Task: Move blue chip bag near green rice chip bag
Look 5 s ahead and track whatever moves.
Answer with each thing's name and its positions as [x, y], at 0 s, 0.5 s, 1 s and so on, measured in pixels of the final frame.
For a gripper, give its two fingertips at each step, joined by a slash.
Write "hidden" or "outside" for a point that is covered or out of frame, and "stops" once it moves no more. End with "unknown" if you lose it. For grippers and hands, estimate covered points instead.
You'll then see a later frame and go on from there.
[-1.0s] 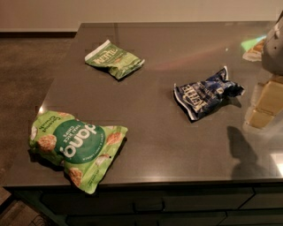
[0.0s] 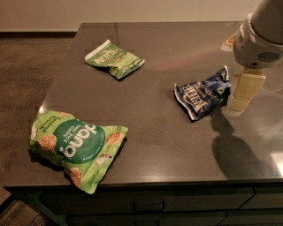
blue chip bag: [207, 94] [207, 94] [207, 94] [207, 94] [207, 94] [207, 92] [203, 91] [185, 96] [168, 106] [158, 113] [150, 115]
robot gripper: [222, 48]/[233, 113] [217, 48]/[230, 105] [216, 53]/[229, 101] [216, 60]/[229, 102] [217, 67]/[227, 102] [217, 78]/[223, 93] [213, 82]/[216, 89] [195, 87]/[198, 94] [179, 96]/[182, 103] [169, 101]/[173, 108] [161, 104]/[165, 111]

